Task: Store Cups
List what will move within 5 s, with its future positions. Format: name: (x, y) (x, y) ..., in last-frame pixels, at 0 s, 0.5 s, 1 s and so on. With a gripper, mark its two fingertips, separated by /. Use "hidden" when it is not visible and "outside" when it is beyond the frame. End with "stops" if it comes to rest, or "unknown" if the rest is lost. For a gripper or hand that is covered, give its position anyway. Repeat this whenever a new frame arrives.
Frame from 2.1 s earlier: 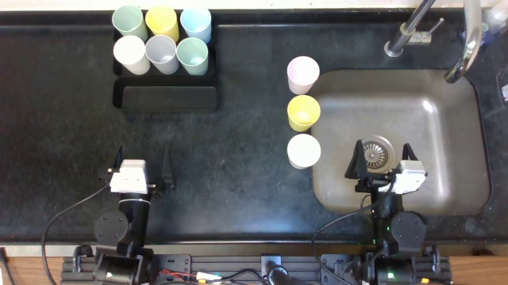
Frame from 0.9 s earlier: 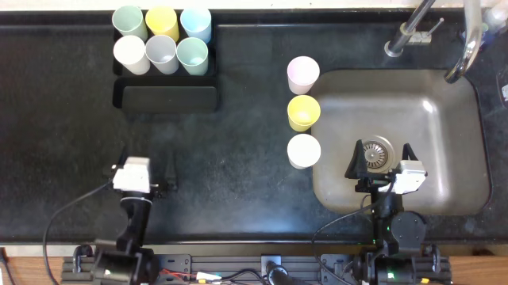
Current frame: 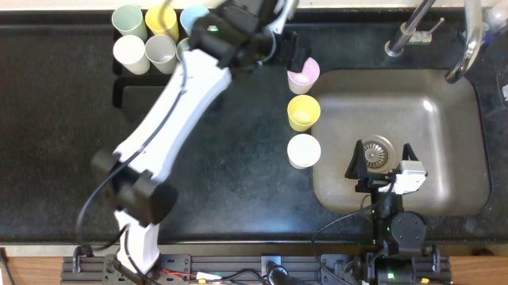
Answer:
pink cup: (303, 74) (303, 74) (303, 74) (300, 69) (236, 53) (101, 63) (123, 76) (124, 78) (127, 83) stops
robot's left gripper: (267, 43)/(306, 52) (264, 65)/(301, 64) (265, 70)/(301, 67) (276, 74)/(288, 73) (247, 52)/(247, 52) (86, 81)/(86, 81) (107, 87)/(107, 87) (108, 89)/(108, 89) (111, 91)/(111, 91) (103, 113)/(125, 84) (149, 83)/(186, 64)

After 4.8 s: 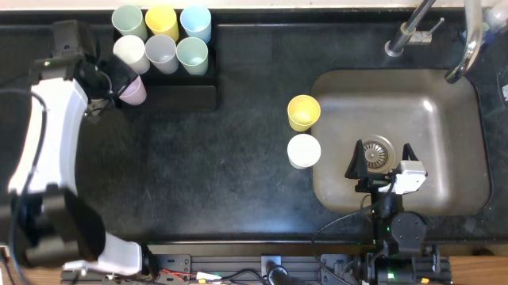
yellow cup: (303, 112) (303, 112) (303, 112) (301, 113) (283, 106) (239, 96) (184, 87) (161, 84) stops
robot's left gripper: (103, 107)/(129, 77) (242, 109)/(282, 106) (259, 120)/(296, 114) (269, 120)/(294, 116) (279, 108)/(279, 108) (173, 94)/(173, 94) (146, 93)/(146, 93) (147, 91)/(147, 91) (150, 94)/(150, 94) (138, 112)/(162, 83) (98, 137)/(130, 101)

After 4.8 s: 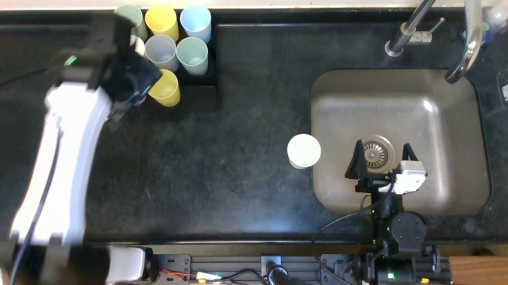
robot's left gripper: (120, 112)/(147, 78) (105, 153)/(146, 140) (116, 141)/(161, 142) (123, 146)/(165, 147) stops
robot's right gripper: (362, 142)/(407, 145) (362, 142)/(407, 145) (362, 142)/(407, 145) (362, 142)/(407, 145) (362, 142)/(407, 145) (362, 142)/(407, 145) (363, 141)/(408, 144) (360, 138)/(411, 136) (317, 157)/(352, 132) (309, 157)/(339, 133) (318, 147)/(318, 146)

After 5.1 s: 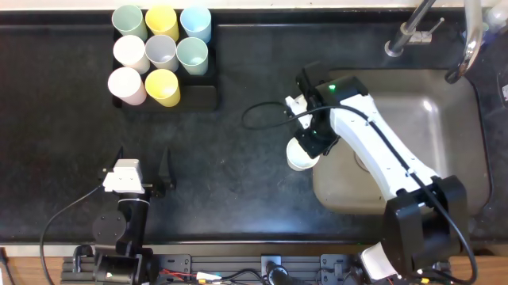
white cup: (302, 153) (261, 98) (203, 87) (203, 86) (201, 88) (201, 90) (198, 90) stops
robot's right gripper: (317, 147)/(318, 147) (276, 80)/(276, 80) (214, 79)/(214, 78) (219, 75)/(219, 75) (214, 78)/(215, 78) (215, 81)/(215, 81) (211, 89)/(221, 76) (209, 93)/(230, 62) (215, 95)/(240, 63) (264, 38)/(307, 11) (366, 121)/(418, 119)

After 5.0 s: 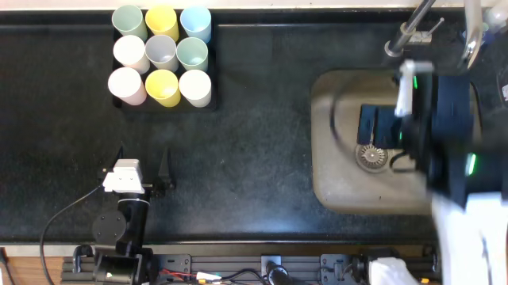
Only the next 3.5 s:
robot's right gripper: (366, 121)/(418, 119) (380, 141)/(432, 148) (371, 148)/(419, 154) (372, 148)/(420, 154) (346, 146)/(393, 141) (340, 148)/(386, 141) stops

